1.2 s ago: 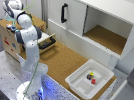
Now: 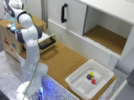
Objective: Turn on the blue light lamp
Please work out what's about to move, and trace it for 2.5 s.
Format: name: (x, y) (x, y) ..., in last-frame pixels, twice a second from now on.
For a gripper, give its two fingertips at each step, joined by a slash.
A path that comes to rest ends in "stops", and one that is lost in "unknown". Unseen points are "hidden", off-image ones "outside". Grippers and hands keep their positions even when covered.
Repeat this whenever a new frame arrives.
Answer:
gripper: (15, 24)/(15, 24) (13, 19)/(13, 19) (15, 17)/(8, 19) (16, 17)/(8, 19) (20, 18)/(12, 19) (28, 20)/(20, 19)

